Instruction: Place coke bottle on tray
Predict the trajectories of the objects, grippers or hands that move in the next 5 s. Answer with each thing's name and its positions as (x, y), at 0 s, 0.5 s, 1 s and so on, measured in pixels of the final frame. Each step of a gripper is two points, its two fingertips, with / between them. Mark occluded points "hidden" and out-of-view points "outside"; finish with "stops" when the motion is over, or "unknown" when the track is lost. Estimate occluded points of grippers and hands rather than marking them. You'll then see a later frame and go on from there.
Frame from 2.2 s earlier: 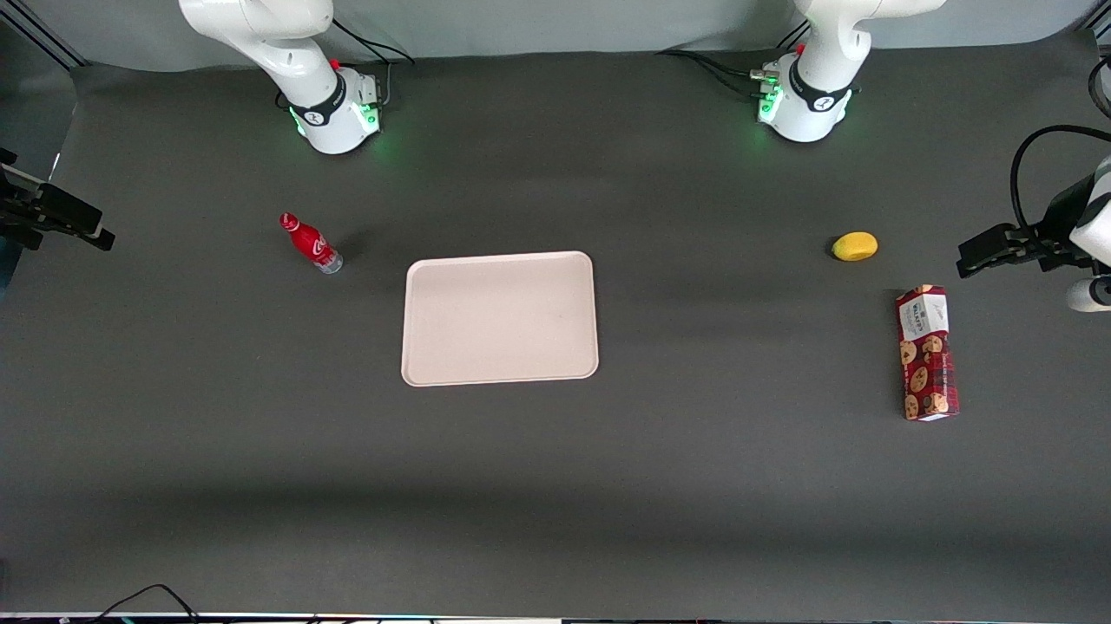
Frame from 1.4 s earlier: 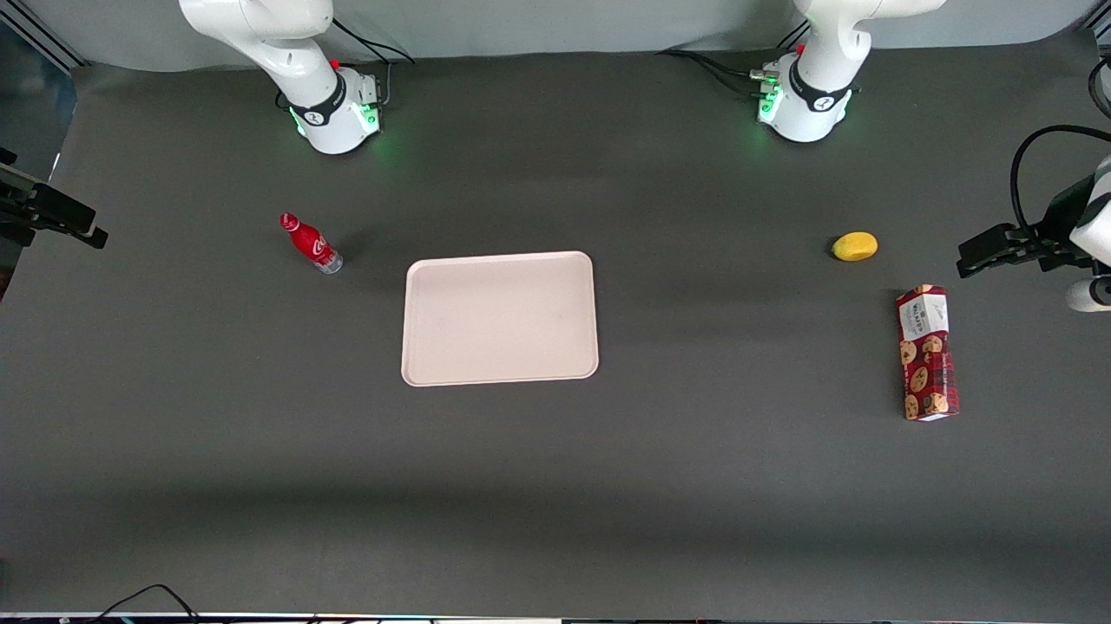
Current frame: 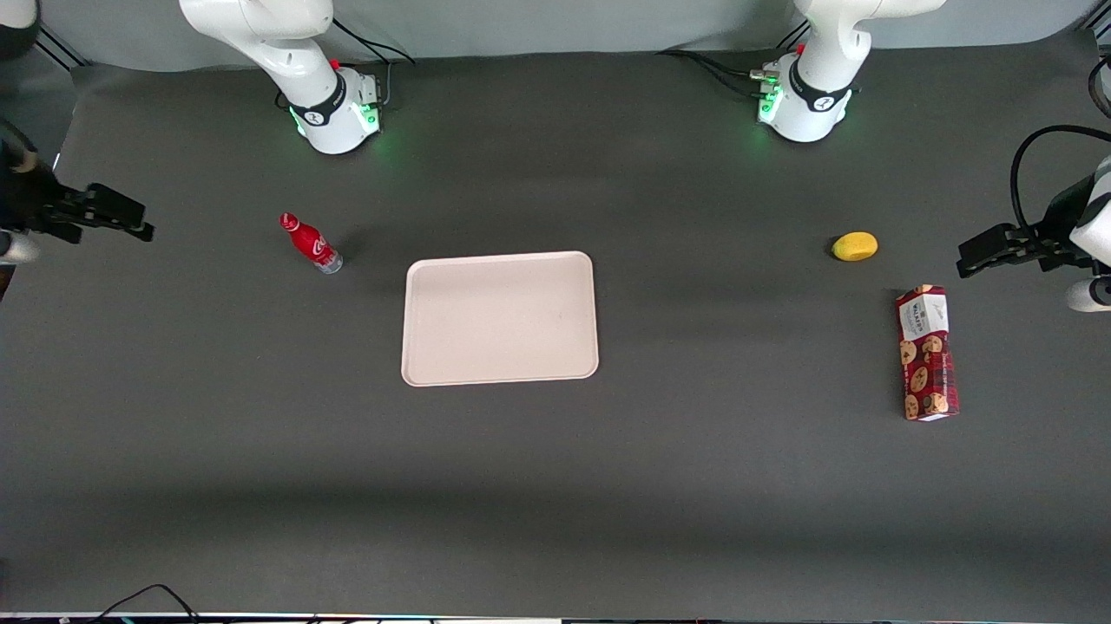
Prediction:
red coke bottle: (314, 246) (314, 246) (314, 246) (314, 246) (314, 246) (314, 246) (314, 246) (314, 246) (314, 246) (309, 245) (285, 232)
gripper: (87, 238)/(152, 235) (171, 245)/(230, 241) (223, 223)/(273, 220) (248, 226)/(294, 225) (254, 224)/(296, 225) (264, 230)/(306, 231) (270, 230)/(311, 231) (274, 232)/(312, 233) (288, 236)/(303, 236) (291, 236)/(306, 236) (255, 224)/(273, 223)

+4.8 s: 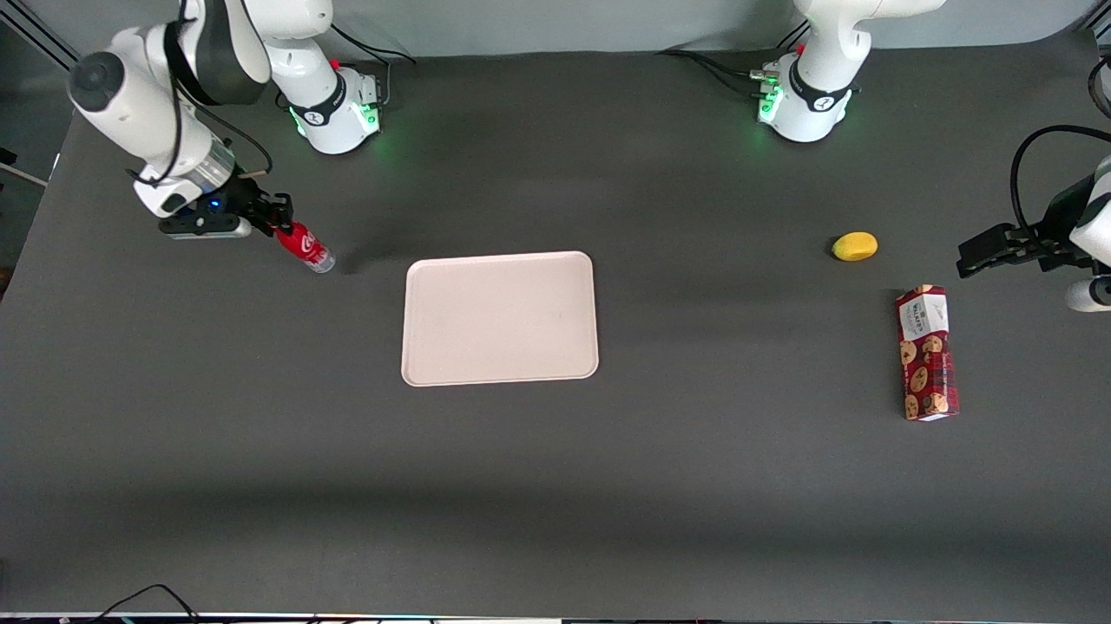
red coke bottle: (302, 243) (253, 212) (270, 219) (378, 274) (410, 328) (422, 338) stops
gripper: (274, 233)/(291, 232) (214, 196)/(234, 194) (227, 205)/(248, 202) (353, 259)/(373, 258) (387, 322)/(405, 322) (403, 334)/(420, 334) (404, 336)/(422, 336) (390, 337)/(430, 338) (370, 344)/(422, 346) (254, 280)/(315, 280) (146, 235)/(207, 237)

